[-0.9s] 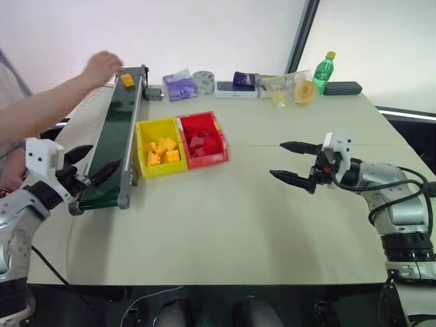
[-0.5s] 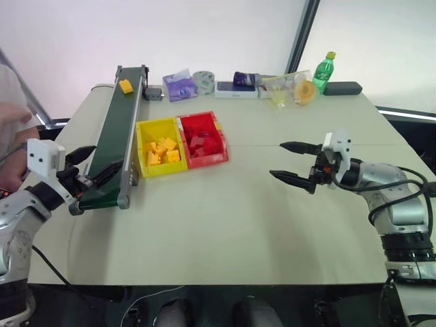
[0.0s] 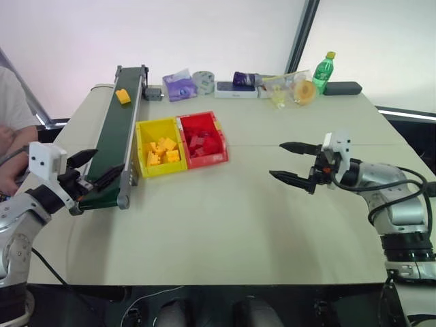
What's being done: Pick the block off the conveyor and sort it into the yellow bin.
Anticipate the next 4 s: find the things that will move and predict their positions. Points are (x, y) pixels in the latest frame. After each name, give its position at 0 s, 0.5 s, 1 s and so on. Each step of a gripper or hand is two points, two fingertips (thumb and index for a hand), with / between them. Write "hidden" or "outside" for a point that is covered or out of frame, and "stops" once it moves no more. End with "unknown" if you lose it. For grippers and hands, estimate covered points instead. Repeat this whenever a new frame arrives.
yellow toy block: (123, 96) (120, 107) (118, 119) (114, 133) (109, 148) (104, 160) (116, 119) (154, 125) (151, 144)
left gripper: (98, 150)/(125, 164) (75, 166)/(107, 174) (52, 183)/(90, 184) (63, 157)/(100, 157) (80, 157)/(115, 156) (92, 162)/(115, 160) (105, 119)/(128, 119) (145, 127)/(161, 125) (134, 108)/(166, 108)
right gripper: (279, 145)/(269, 172) (277, 145)/(267, 171) (274, 145)/(265, 171) (273, 145)/(264, 171) (273, 147)/(263, 173) (273, 148)/(263, 174) (273, 148)/(263, 174) (272, 143)/(261, 170) (271, 142)/(260, 168)
human hand: (12, 133)/(10, 140) (14, 129)/(8, 138) (15, 126)/(7, 135) (14, 127)/(6, 135) (13, 127)/(4, 135) (14, 126)/(5, 134) (16, 125)/(7, 134) (12, 127)/(3, 134) (11, 127)/(2, 134)

